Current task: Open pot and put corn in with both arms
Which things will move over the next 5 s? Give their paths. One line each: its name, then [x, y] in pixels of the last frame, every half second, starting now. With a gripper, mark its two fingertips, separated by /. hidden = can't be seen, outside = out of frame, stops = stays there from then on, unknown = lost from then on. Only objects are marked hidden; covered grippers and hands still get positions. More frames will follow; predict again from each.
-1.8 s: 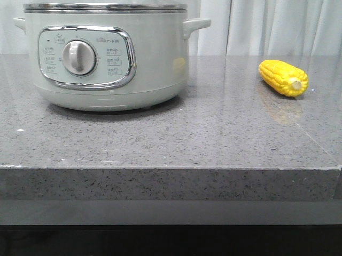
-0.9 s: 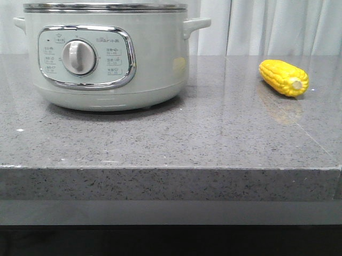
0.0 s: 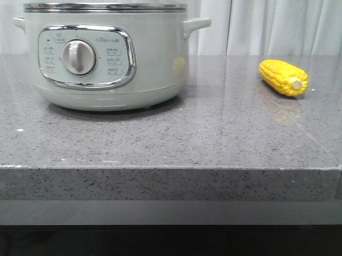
robot's right gripper: outside outside outside outside outside outside outside outside outside outside [296, 35]/[339, 36]

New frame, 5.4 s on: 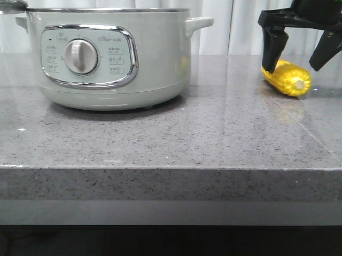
yellow corn cob: [286, 78] [286, 78] [285, 78] [275, 36] hidden hidden [112, 11] hidden hidden hidden hidden
robot's right gripper: [279, 61]/[317, 62] [276, 68]/[312, 68] [281, 78]/[304, 78] [262, 18]/[284, 19] outside outside [123, 23]/[145, 27] outside outside outside outside

